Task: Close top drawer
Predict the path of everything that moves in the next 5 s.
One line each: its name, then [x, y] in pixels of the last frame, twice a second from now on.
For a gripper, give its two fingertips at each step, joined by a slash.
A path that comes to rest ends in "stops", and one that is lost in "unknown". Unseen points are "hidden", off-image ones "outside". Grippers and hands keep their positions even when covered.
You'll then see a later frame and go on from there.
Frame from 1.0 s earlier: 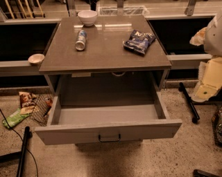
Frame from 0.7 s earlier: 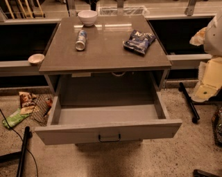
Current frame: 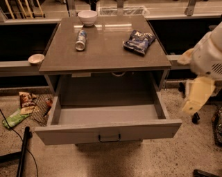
robot gripper with cream fingers: [178, 61]/[184, 113] [161, 89]/[164, 133] [149, 117]/[148, 140] [140, 139]/[140, 149] [137, 149]/[138, 153] [137, 146]/[137, 151] [134, 140]/[135, 144] [132, 135]/[134, 140] [133, 134]/[134, 139] [132, 132]/[134, 141] [131, 128]/[135, 148]

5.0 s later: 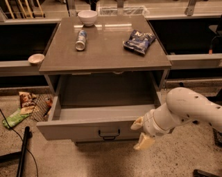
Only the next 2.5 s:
grey drawer with black handle: [108, 105] [108, 99] [107, 95] [107, 94] [107, 91] [107, 86]
robot gripper with cream fingers: [131, 128]/[135, 148] [131, 115]/[140, 152] [131, 111]/[138, 141] [130, 112]/[133, 123] [130, 109]/[131, 112] [130, 97]/[133, 118]

